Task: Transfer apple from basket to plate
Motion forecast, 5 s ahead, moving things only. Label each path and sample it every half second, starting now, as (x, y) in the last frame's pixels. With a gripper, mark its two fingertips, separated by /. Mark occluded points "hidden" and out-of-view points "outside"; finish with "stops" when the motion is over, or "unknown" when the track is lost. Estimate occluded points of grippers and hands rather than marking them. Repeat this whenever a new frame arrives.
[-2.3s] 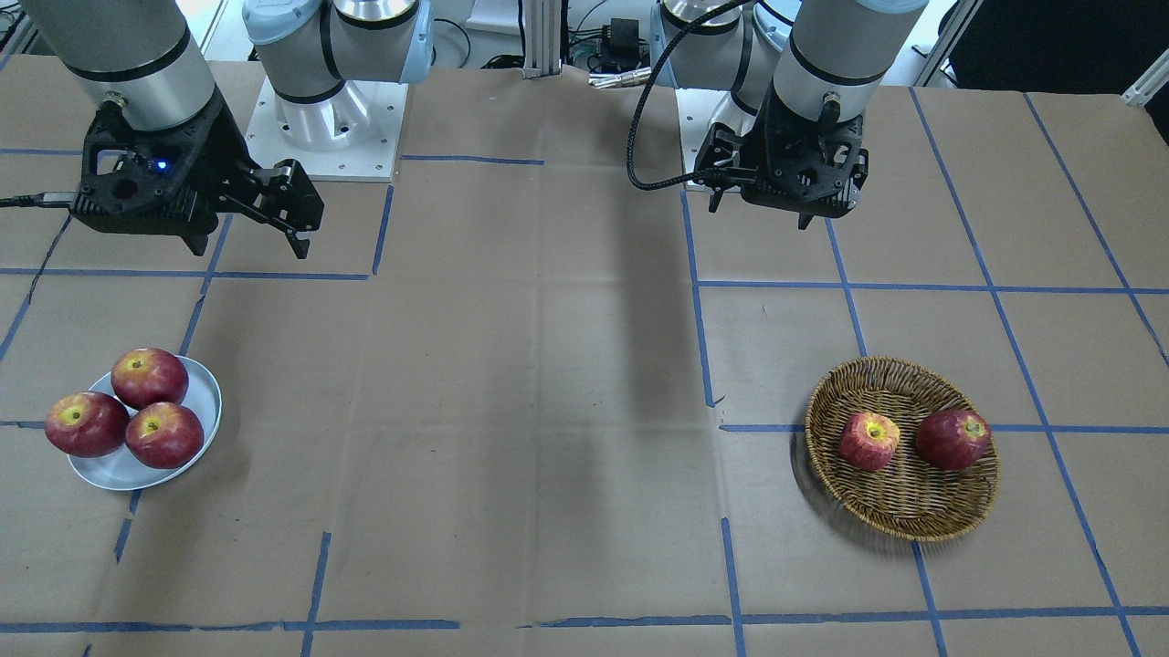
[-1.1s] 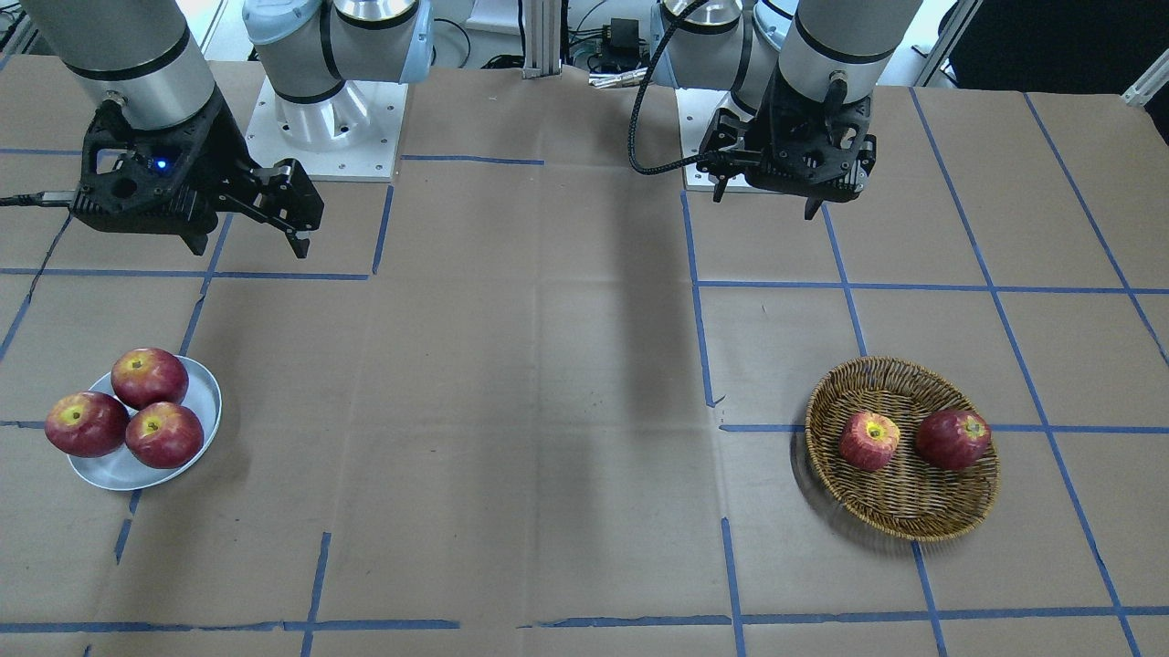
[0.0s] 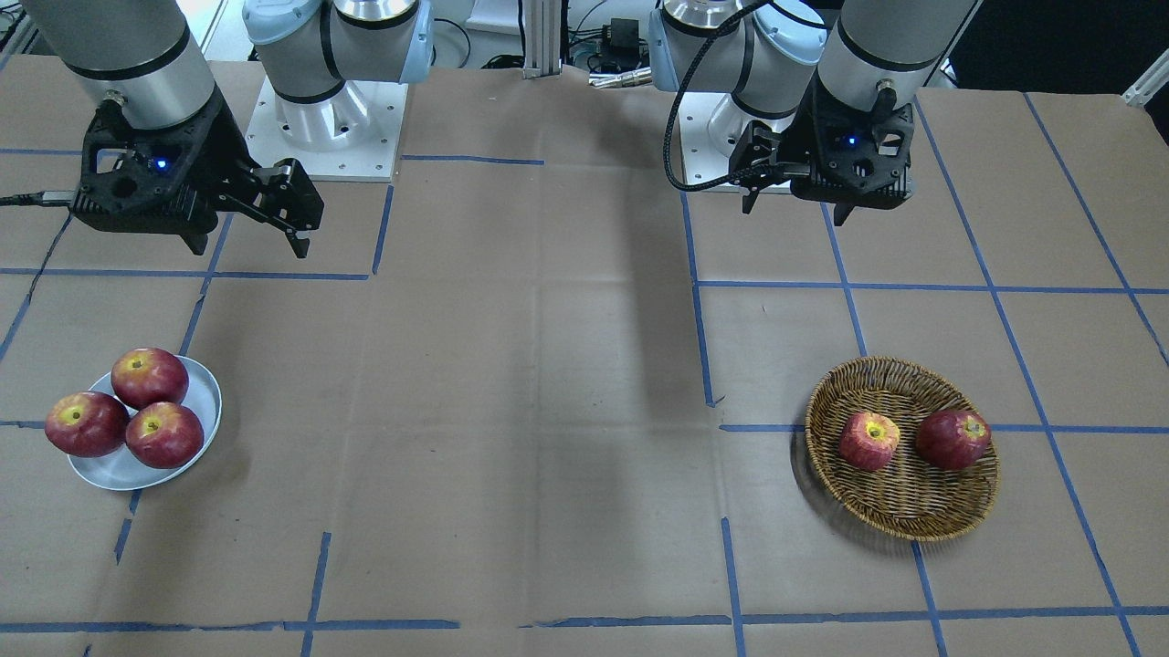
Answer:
red-yellow apple: (870, 440) (870, 440) (870, 440) (870, 440) (870, 440) (870, 440) (838, 437) (742, 428) (647, 419) (566, 416) (539, 429)
robot's left gripper: (833, 223)/(751, 212) (875, 301)/(800, 282) (907, 404)/(837, 372) (920, 457)/(855, 416) (900, 459)/(841, 419) (890, 457)/(834, 418) (886, 453)/(849, 430) (839, 441)/(797, 426) (666, 420)/(624, 413) (579, 418)/(540, 413) (558, 428)/(520, 423)

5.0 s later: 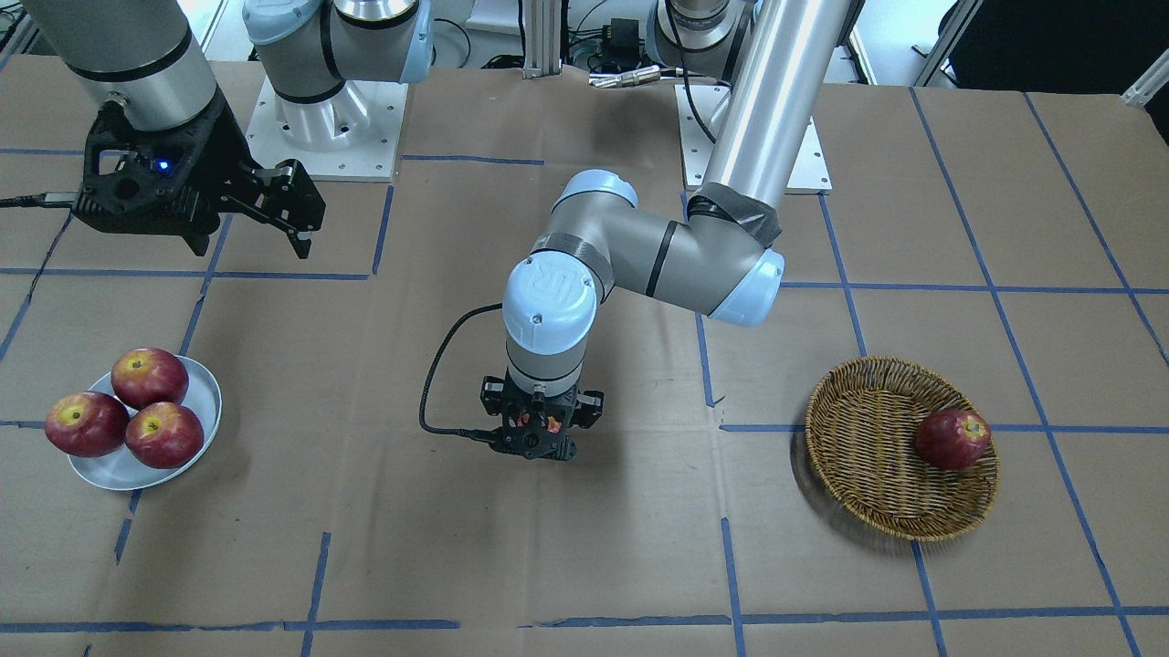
robot's left gripper: (559, 428)/(521, 422) (554, 430)/(516, 424) (563, 427)/(503, 418) (586, 387)/(514, 376) (699, 271)/(613, 258) (790, 176)/(701, 161) (792, 184)/(706, 165) (799, 191)/(714, 174) (812, 201)/(726, 183) stops
robot's right gripper: (303, 252)/(209, 249) (303, 253)/(209, 250) (301, 250)/(207, 247) (303, 249)/(209, 245) (304, 259)/(209, 255) (380, 291)/(289, 287) (507, 337)/(424, 332) (565, 391)/(489, 383) (566, 421)/(496, 415) (564, 437)/(500, 431) (552, 442)/(511, 438)

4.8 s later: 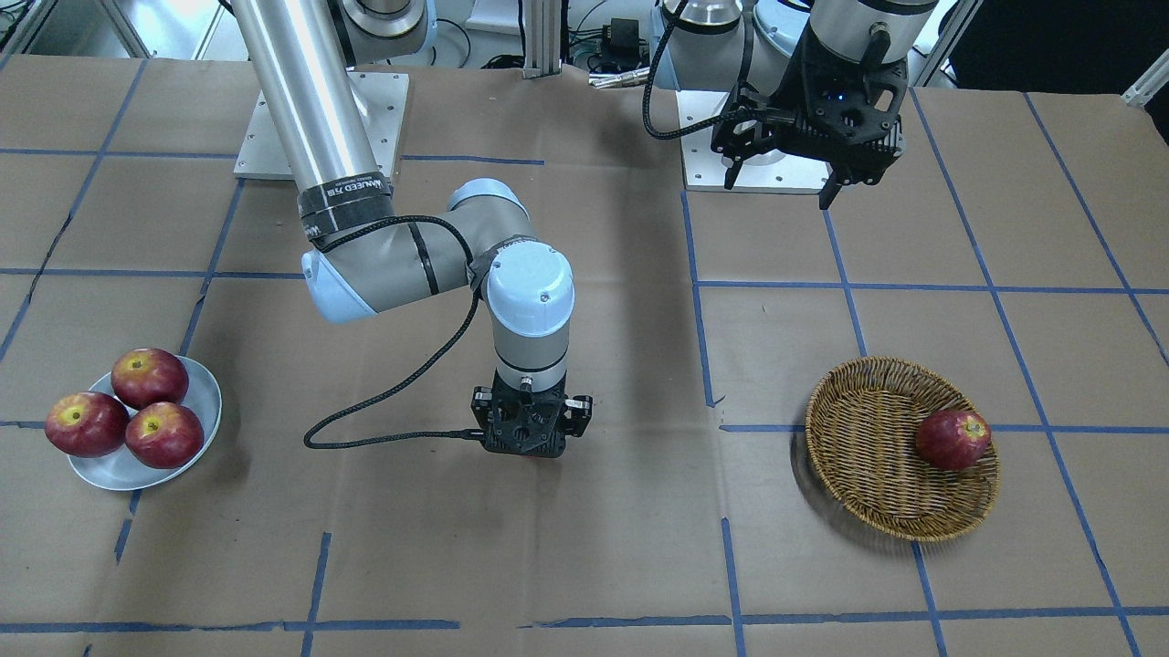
red-yellow apple: hidden hidden hidden (251, 390) (192, 392) (133, 394) (94, 396) (98, 397) stops
robot's right gripper: (559, 439)/(505, 434) (538, 442)/(499, 437) (416, 409)/(372, 404) (235, 394)/(185, 393) (127, 384)/(78, 389) (125, 402)/(78, 408) (129, 403)/(84, 409) (134, 403)/(84, 409) (121, 392)/(34, 400) (109, 356)/(11, 362) (210, 269)/(112, 266)

